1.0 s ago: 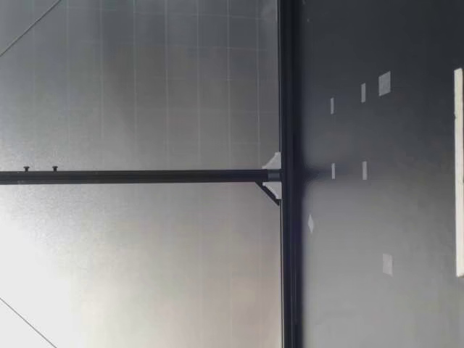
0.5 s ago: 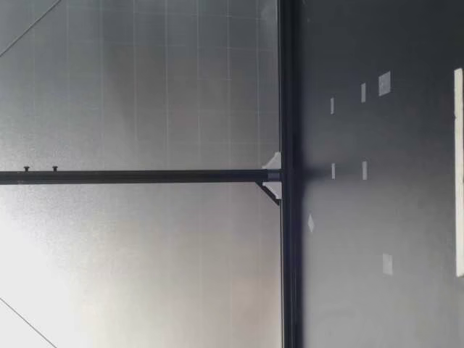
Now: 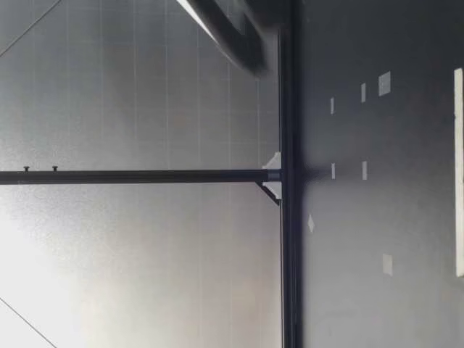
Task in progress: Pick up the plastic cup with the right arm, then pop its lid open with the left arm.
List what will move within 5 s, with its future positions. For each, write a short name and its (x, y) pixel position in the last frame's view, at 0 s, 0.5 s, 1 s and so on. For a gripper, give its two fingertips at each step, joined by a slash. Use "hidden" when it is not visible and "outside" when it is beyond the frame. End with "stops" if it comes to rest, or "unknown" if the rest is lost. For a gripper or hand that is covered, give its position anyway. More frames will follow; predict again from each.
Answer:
clear plastic cup: hidden hidden hidden hidden hidden hidden hidden hidden hidden (223, 181) (229, 210)
clear plastic lid: hidden hidden hidden hidden hidden hidden hidden hidden hidden (194, 193) (200, 220)
right gripper: (281, 30)/(262, 72) (434, 174)/(427, 192) outside outside outside outside outside outside outside (255, 178)/(249, 178) (263, 211)/(253, 207)
left gripper: outside outside outside outside outside outside outside outside outside (239, 347)/(286, 335) (169, 307)/(267, 291)

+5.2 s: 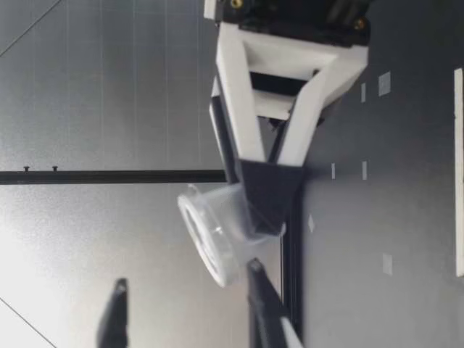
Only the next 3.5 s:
clear plastic cup: (232, 228) (303, 225) (229, 194) (135, 171) (105, 159) (88, 152) (92, 154) (94, 155)
right gripper: (268, 233)/(255, 226) (351, 228)/(327, 224) (269, 195)/(265, 192) (164, 172)/(181, 174) (128, 163)/(151, 174) (107, 158)/(135, 175) (111, 160)/(138, 176) (115, 161)/(141, 177)
left gripper: (122, 280)/(254, 261) (106, 306)/(238, 279) (151, 309)/(208, 296) (191, 298)/(199, 299) (184, 288)/(193, 290) (181, 281)/(191, 284) (185, 281)/(195, 284) (188, 281)/(198, 284)

